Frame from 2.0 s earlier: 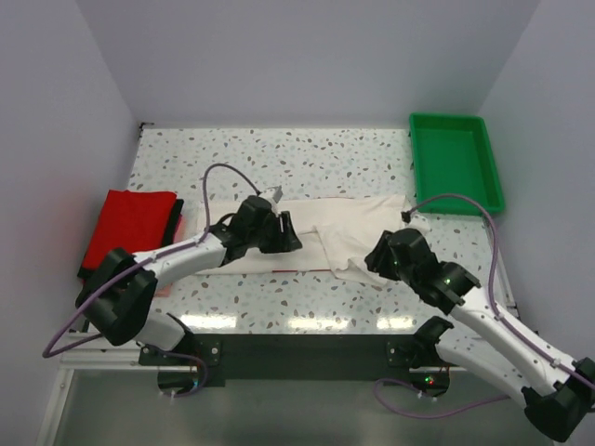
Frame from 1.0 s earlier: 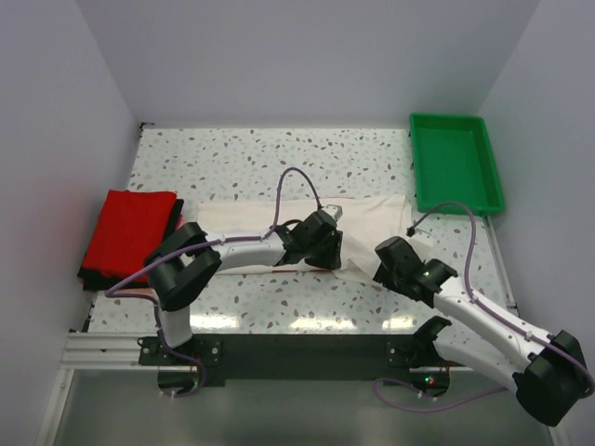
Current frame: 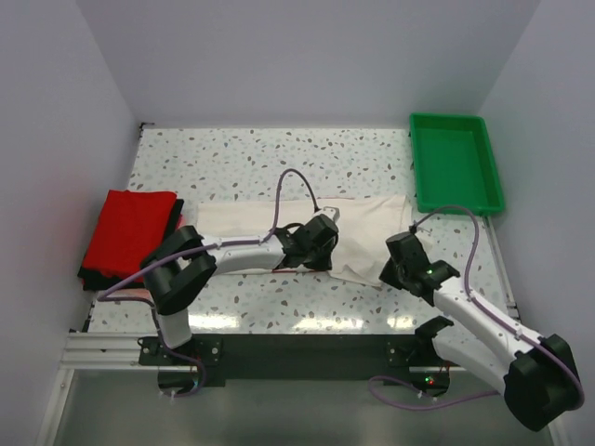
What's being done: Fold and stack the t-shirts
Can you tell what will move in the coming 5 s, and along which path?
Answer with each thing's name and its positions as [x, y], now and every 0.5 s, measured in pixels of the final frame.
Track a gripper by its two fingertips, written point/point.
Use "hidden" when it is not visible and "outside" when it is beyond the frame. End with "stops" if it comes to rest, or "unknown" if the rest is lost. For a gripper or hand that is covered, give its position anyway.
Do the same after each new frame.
white t-shirt with red Coca-Cola print: [310, 236] [309, 240] [306, 239] [306, 240] [306, 240] [306, 240] [306, 240] [309, 243] [331, 236] stops
robot's left gripper: [330, 265]/[330, 265] [322, 269]/[322, 269] [325, 256]/[325, 256] [323, 240]/[326, 239] [305, 230]/[322, 225] [324, 214]/[334, 215] [318, 233]/[325, 234] [323, 220]/[332, 219] [318, 204]/[334, 201] [300, 239]/[309, 240] [290, 264]/[297, 264]
robot's right gripper: [383, 275]/[383, 275] [381, 286]/[381, 286] [372, 264]/[372, 264] [380, 230]/[380, 230] [378, 215]/[384, 219] [374, 216]/[384, 221] [367, 230]/[377, 235] [343, 177]/[353, 180] [330, 158]/[347, 161] [340, 154]/[359, 157] [323, 182]/[341, 181]

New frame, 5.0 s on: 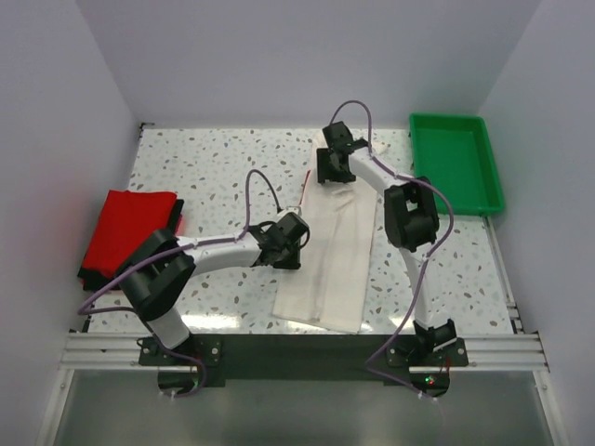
white t-shirt with red Coca-Cola print: [333, 235] [326, 225] stops
robot's left gripper: [291, 264]/[297, 264] [282, 251]/[289, 250] [287, 252]/[293, 251] [281, 247]/[288, 246] [260, 269]/[272, 267] [262, 287]/[273, 286] [270, 299]/[277, 298] [274, 308]/[274, 308] [267, 310]/[273, 309] [255, 305]/[268, 302] [269, 298]/[273, 297]
robot's right gripper: [324, 182]/[342, 182] [310, 170]/[328, 168] [308, 167]/[329, 166] [321, 175]/[331, 176] [323, 188]/[330, 188] [324, 186]/[337, 188] [354, 282]/[366, 286] [359, 308]/[370, 313] [351, 309]/[362, 314] [344, 311]/[352, 315] [344, 312]/[348, 314]

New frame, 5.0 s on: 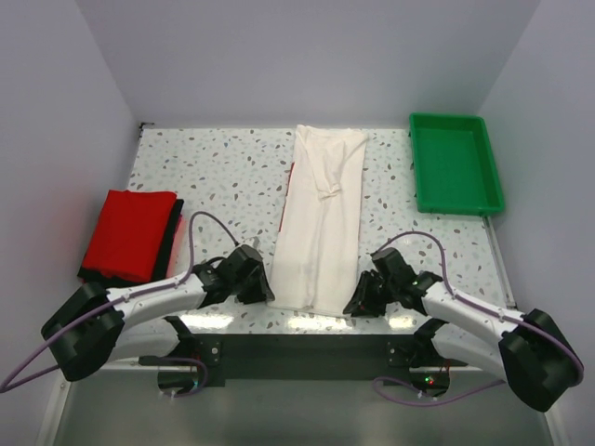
white t-shirt with red Coca-Cola print: [322, 224] [320, 231] [319, 230] [319, 214] [319, 205] [319, 199] [320, 196] [320, 196] [320, 196] [320, 196] [318, 202]
robot's left gripper: [269, 298]/[273, 297] [276, 315]/[276, 315] [286, 303]/[286, 303] [289, 256]/[289, 256] [290, 218]/[290, 218] [288, 203]/[288, 203] [283, 202]/[283, 202] [271, 204]/[284, 195] [298, 205]/[299, 204] [296, 194]/[296, 194] [291, 197]/[291, 197]
robot's right gripper: [344, 312]/[348, 314] [356, 320]/[356, 320] [355, 299]/[355, 299] [342, 253]/[342, 253] [341, 218]/[341, 218] [350, 206]/[351, 206] [354, 201]/[354, 201] [353, 193]/[361, 202] [333, 193]/[339, 195] [333, 193]/[336, 194] [344, 195]/[349, 196]

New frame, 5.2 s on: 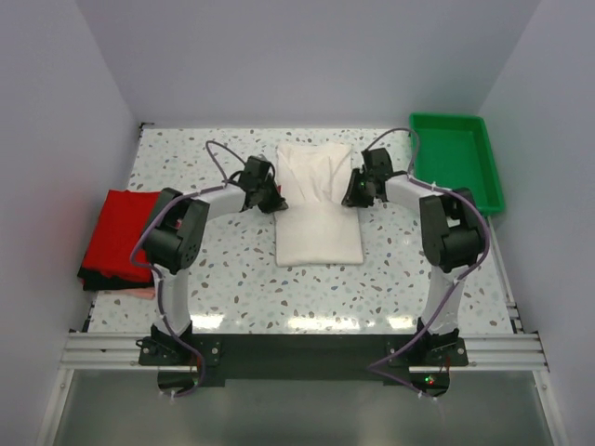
white t-shirt with red Coca-Cola print: [317, 204] [313, 219] [312, 221] [312, 221] [312, 221] [312, 222] [313, 229] [317, 238] [322, 235] [320, 215] [319, 194]
robot's left gripper: [286, 206]/[286, 206] [275, 220]/[277, 219] [252, 243]/[265, 235] [257, 280]/[269, 273] [267, 285]/[277, 279] [273, 283]/[275, 281] [270, 286]/[270, 286] [272, 304]/[272, 304] [280, 265]/[281, 265] [283, 208]/[284, 208] [289, 157]/[290, 157]
robot's right gripper: [343, 203]/[348, 204] [343, 218]/[351, 221] [359, 238]/[371, 243] [357, 275]/[368, 282] [353, 275]/[360, 280] [351, 276]/[353, 278] [355, 279]/[355, 279] [365, 300]/[365, 300] [370, 273]/[370, 273] [363, 220]/[363, 220] [355, 168]/[355, 168]

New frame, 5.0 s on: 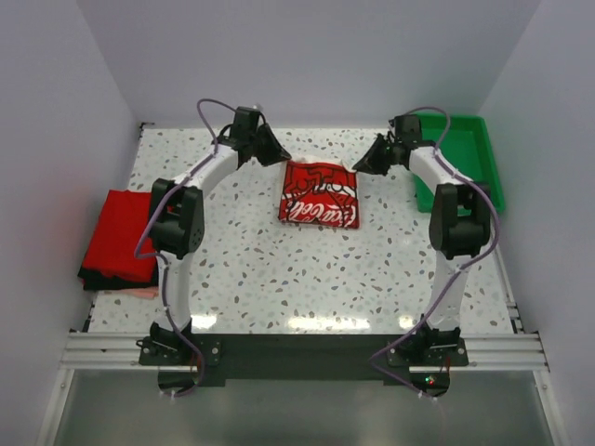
white t-shirt with red Coca-Cola print: [319, 193] [318, 193] [319, 195] [316, 241] [314, 264] [312, 265] [312, 265] [315, 255] [320, 239] [322, 233] [322, 233]
robot's left gripper: [289, 157]/[290, 157] [268, 159]/[279, 149] [287, 184]/[300, 178] [284, 227]/[290, 224] [266, 242]/[276, 238] [268, 231]/[278, 227] [274, 231]/[280, 229] [280, 222]/[280, 222] [284, 206]/[284, 206] [267, 197]/[279, 191] [293, 227]/[293, 227]
robot's right gripper: [355, 168]/[355, 168] [357, 158]/[370, 168] [326, 190]/[346, 192] [326, 231]/[347, 229] [328, 240]/[352, 238] [343, 234]/[363, 235] [342, 237]/[353, 237] [354, 228]/[354, 228] [357, 214]/[358, 214] [358, 202]/[374, 208] [333, 205]/[349, 207]

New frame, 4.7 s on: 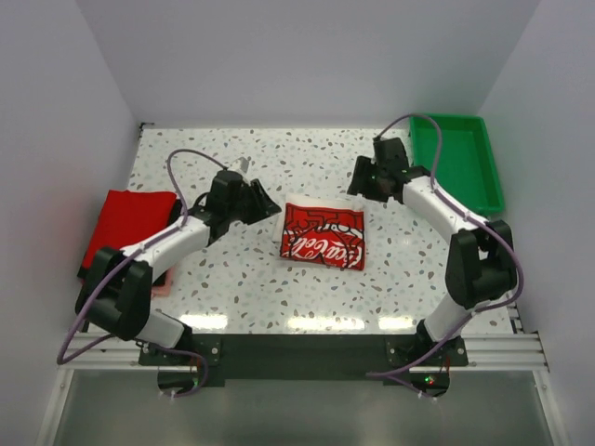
white t-shirt with red Coca-Cola print: [322, 233] [322, 234] [322, 235] [322, 235] [322, 235] [322, 236] [322, 236] [271, 198] [202, 174] [165, 163] [154, 161]
robot's left gripper: [271, 213]/[280, 209] [298, 238]/[298, 238] [293, 251]/[293, 251] [271, 227]/[286, 222] [268, 226]/[287, 220] [277, 230]/[294, 225] [292, 230]/[293, 230] [243, 191]/[243, 191] [173, 155]/[173, 154] [145, 138]/[145, 137] [123, 129]/[124, 128]
robot's right gripper: [349, 192]/[365, 196] [329, 210]/[343, 212] [326, 215]/[339, 217] [327, 207]/[341, 209] [322, 245]/[328, 245] [323, 248]/[328, 248] [320, 242]/[330, 242] [317, 214]/[334, 214] [319, 218]/[337, 218] stops

